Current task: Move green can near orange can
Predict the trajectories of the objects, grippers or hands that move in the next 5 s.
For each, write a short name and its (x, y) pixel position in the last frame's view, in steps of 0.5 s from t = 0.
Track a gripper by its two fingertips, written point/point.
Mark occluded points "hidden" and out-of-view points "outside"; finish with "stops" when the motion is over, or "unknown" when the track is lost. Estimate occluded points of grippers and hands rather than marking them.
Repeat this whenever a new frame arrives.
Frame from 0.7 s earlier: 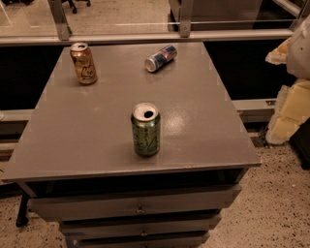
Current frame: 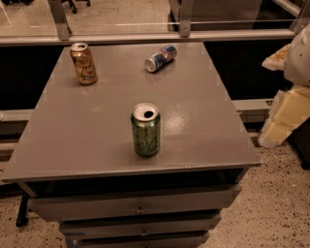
green can: (146, 129) (146, 129) (146, 129) (146, 129) (146, 129) (146, 129) (146, 129) (146, 129) (145, 129) (147, 124) (148, 121)
robot gripper: (261, 143)/(263, 65) (225, 145)/(235, 76) (189, 147)/(207, 87) (159, 151)/(183, 95) (140, 157)/(167, 96) (129, 162)/(157, 98) (133, 166)/(161, 103) (130, 161)/(154, 108) (131, 151)/(150, 114) (136, 138)/(150, 114) (138, 134)/(151, 110)

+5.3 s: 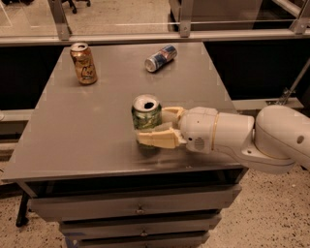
green can: (147, 122) (139, 110) (128, 92) (115, 70) (107, 61) (104, 61) (105, 63) stops
robot gripper: (137, 136)/(150, 111) (128, 123)/(142, 100) (117, 104)/(130, 83) (106, 80)/(118, 62) (98, 70)/(110, 54) (95, 69)/(107, 53) (95, 70)/(107, 55) (96, 72)/(108, 57) (97, 72)/(109, 58) (94, 80)/(117, 58) (99, 91)/(131, 59)

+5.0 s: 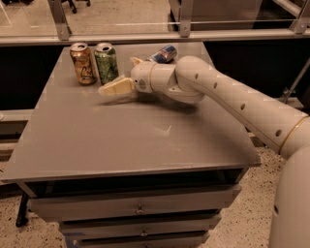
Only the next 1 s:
robot gripper: (99, 91)/(131, 59) (122, 96)/(154, 61) (155, 98)/(189, 59)

